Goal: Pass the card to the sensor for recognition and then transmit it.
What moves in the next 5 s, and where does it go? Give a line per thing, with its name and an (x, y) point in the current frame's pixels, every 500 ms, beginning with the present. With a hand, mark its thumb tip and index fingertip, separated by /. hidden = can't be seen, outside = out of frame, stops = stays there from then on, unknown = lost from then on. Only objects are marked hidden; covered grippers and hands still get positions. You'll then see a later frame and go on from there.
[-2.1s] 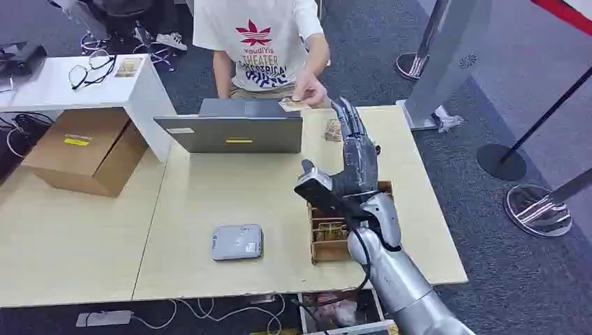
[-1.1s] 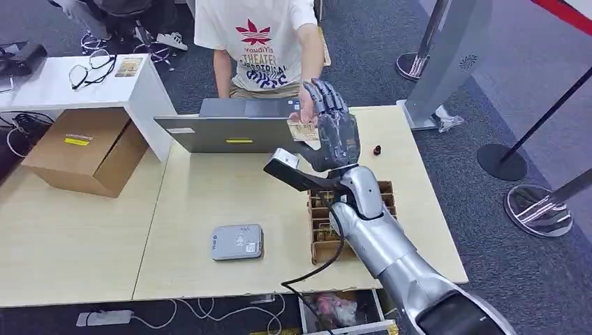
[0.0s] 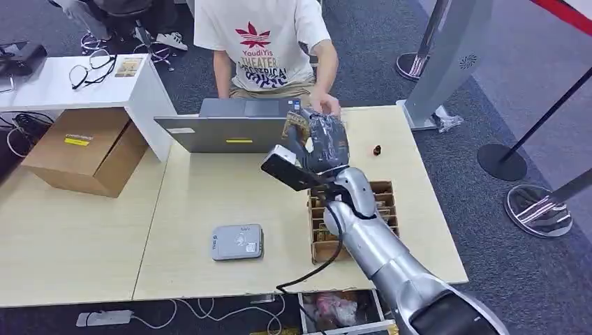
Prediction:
illustrated card: (298, 127) (269, 167) (245, 205) (236, 235) (223, 254) (218, 260) (230, 257) (239, 254) (240, 248) (240, 238) (238, 235)
five-fingered robot hand: (292, 129)/(294, 115) (267, 166)/(268, 150) (244, 202)/(245, 184) (234, 232)/(232, 212) (223, 252)/(217, 230) (218, 258)/(210, 236) (229, 256)/(224, 234) (237, 254)/(234, 231) (238, 247)/(235, 225) (238, 236)/(236, 214) (237, 233)/(236, 212)
human hand (as seen in image) on the right: (314, 110)/(324, 118) (313, 122)/(319, 131) (312, 131)/(315, 141) stops

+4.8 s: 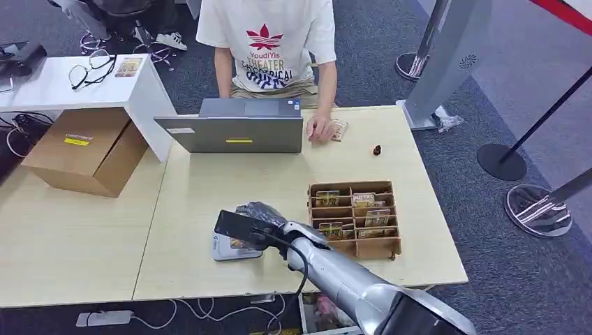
illustrated card: (240, 233) (235, 236) (234, 248) (235, 257) (236, 253) (237, 227) (256, 222) (263, 225) (256, 230) (234, 256) (241, 262)
five-fingered robot hand: (239, 231)/(238, 209) (233, 237)/(233, 215) (233, 250)/(230, 228) (234, 258)/(229, 236) (235, 254)/(229, 232) (236, 227)/(235, 205) (255, 221)/(260, 202) (262, 221)/(267, 207) (253, 227)/(260, 214) (231, 252)/(238, 236) (239, 259)/(244, 243)
human hand (as seen in image) on the left: (231, 113)/(227, 123) (231, 113)/(227, 123) (231, 113)/(227, 123) (231, 113)/(227, 123) (236, 111)/(231, 121) (258, 100)/(252, 112) (265, 96)/(258, 108) (252, 86)/(247, 95) (228, 105)/(222, 113) (231, 113)/(227, 123) (231, 113)/(227, 123)

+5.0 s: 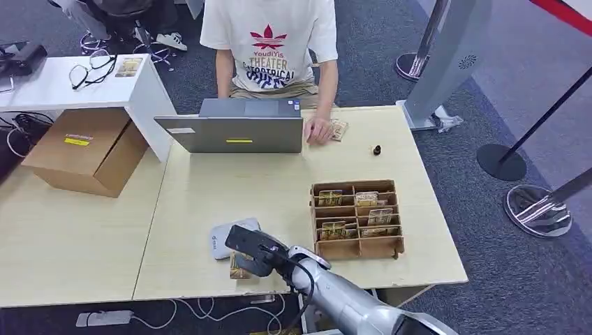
illustrated card: (241, 262) (252, 252) (255, 249) (253, 252) (251, 246) (249, 235) (263, 187) (279, 140) (290, 126) (301, 112) (314, 105)
five-fingered robot hand: (239, 259)/(244, 243) (249, 249)/(255, 234) (251, 246)/(259, 232) (250, 249)/(256, 233) (248, 243)/(254, 228) (246, 232)/(251, 218) (261, 185)/(268, 169) (278, 138)/(288, 120) (290, 127)/(298, 108) (303, 116)/(308, 97) (308, 118)/(321, 85)
human hand (as seen in image) on the right: (306, 134)/(309, 142) (306, 134)/(309, 142) (306, 134)/(309, 142) (306, 134)/(309, 142) (306, 134)/(309, 142) (306, 134)/(309, 142) (307, 130)/(312, 138) (307, 123)/(315, 133) (302, 115)/(312, 124) (298, 107)/(309, 115) (296, 102)/(309, 109)

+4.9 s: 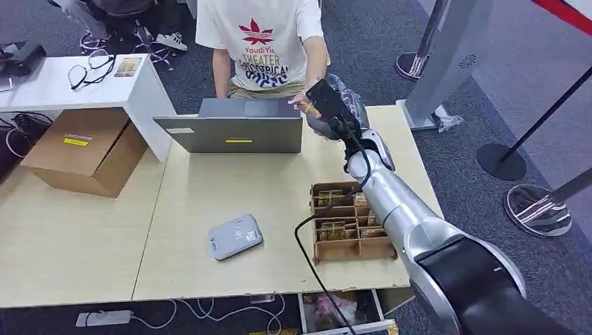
illustrated card: (310, 105) (330, 105) (340, 110) (336, 121) (331, 126) (330, 126) (330, 126) (327, 125) (325, 120) (347, 120) (370, 125)
small stack of illustrated cards: hidden hidden hidden (334, 130) (331, 130) (330, 130) (330, 130) (327, 128) (321, 122) stops
five-fingered robot hand: (309, 116)/(320, 85) (305, 127)/(326, 83) (312, 138)/(340, 85) (331, 151)/(358, 97) (341, 166)/(364, 112) (344, 173)/(370, 115) (350, 178)/(377, 125) (355, 185)/(382, 137) (358, 190)/(382, 144) (357, 202)/(372, 157) (355, 204)/(364, 159)
human hand (as seen in image) on the right: (290, 102)/(304, 108) (316, 102)/(329, 110) (331, 109)/(345, 116) (328, 121)/(345, 125) (321, 124)/(339, 128) (321, 121)/(338, 126) (323, 121)/(339, 126) (322, 119)/(336, 128) (321, 113)/(327, 125) (340, 116)/(354, 122) (313, 115)/(325, 126)

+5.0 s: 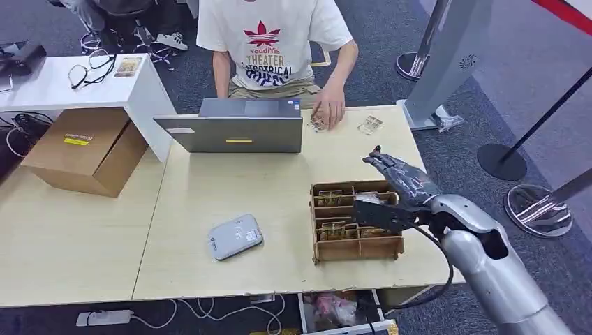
small stack of illustrated cards: (321, 121) (318, 119) (319, 113) (320, 107) (321, 105) (281, 85) (230, 63) (179, 43) (155, 51) (131, 59) (126, 63)
five-fingered robot hand: (355, 204)/(364, 159) (352, 206)/(363, 168) (353, 203)/(364, 165) (354, 200)/(365, 161) (359, 197)/(369, 165) (363, 198)/(374, 169) (368, 207)/(378, 180) (373, 217)/(382, 194) (365, 214)/(372, 194) (358, 211)/(363, 193) (362, 211)/(369, 192)
human hand (as seen in image) on the right: (313, 115)/(325, 126) (315, 114)/(324, 125) (318, 107)/(322, 119) (320, 100)/(320, 113) (319, 100)/(318, 113) (275, 84)/(280, 93) (265, 78)/(266, 89) (265, 77)/(260, 90) (266, 79)/(262, 92) stops
human hand (as seen in image) on the left: (231, 113)/(227, 123) (231, 113)/(227, 123) (231, 113)/(227, 123) (231, 113)/(227, 123) (231, 113)/(227, 123) (261, 78)/(257, 88) (228, 55)/(223, 66) (178, 37)/(170, 48) (156, 42)/(145, 48) (135, 48)/(120, 47) (136, 54)/(120, 49)

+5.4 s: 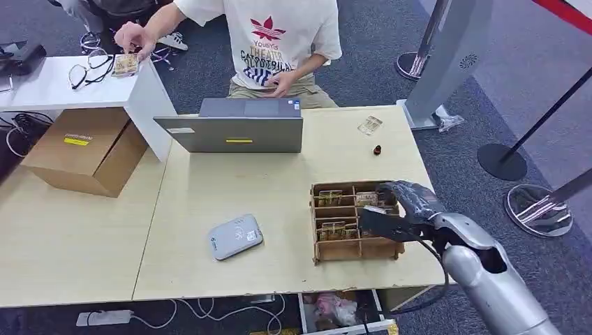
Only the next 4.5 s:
illustrated card: (370, 125) (370, 125) (370, 125) (356, 125) (335, 125) (325, 128) (326, 129) stops
five-fingered robot hand: (367, 212)/(377, 190) (377, 219)/(391, 201) (381, 222)/(397, 198) (378, 212)/(390, 186) (371, 204)/(381, 180) (369, 203)/(376, 180) (378, 209)/(389, 187) (380, 211)/(392, 191) (381, 212)/(392, 193) (381, 214)/(391, 196)
human hand (as seen in image) on the right: (267, 83)/(263, 95) (280, 80)/(278, 93) (351, 114)/(362, 121) (352, 122)/(364, 127) (327, 125)/(341, 130) (313, 129)/(330, 134) (313, 130)/(329, 135) (314, 133)/(327, 138) (314, 138)/(324, 142) (314, 143)/(322, 145)
human hand (as seen in image) on the left: (141, 58)/(125, 50) (182, 48)/(169, 50) (227, 100)/(221, 109) (235, 111)/(231, 121) stops

